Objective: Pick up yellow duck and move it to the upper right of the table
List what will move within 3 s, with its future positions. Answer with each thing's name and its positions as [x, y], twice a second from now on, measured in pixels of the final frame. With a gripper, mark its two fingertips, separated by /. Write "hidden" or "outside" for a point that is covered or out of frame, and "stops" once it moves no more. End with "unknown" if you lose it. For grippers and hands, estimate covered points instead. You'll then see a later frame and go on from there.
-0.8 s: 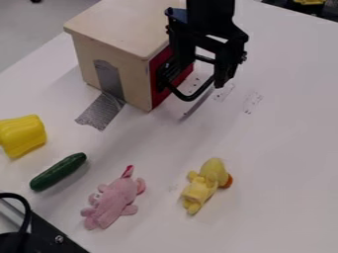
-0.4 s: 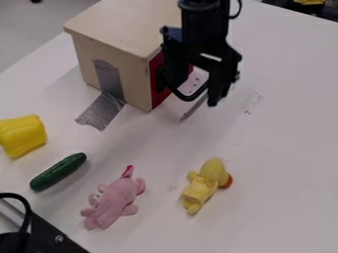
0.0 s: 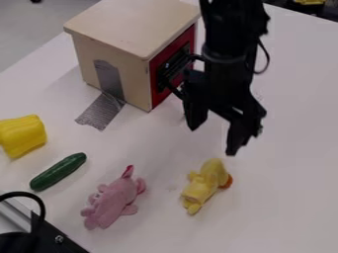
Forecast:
yellow plush duck: [207, 184] [206, 185] [218, 166] [253, 105] [299, 31] [287, 58] [280, 74]
black robot gripper: [192, 128]/[231, 154] [193, 155]/[225, 179] [208, 154]/[233, 175] [245, 99]/[267, 110] [289, 28]/[311, 35] [274, 50]/[300, 61] [265, 64]/[294, 77]

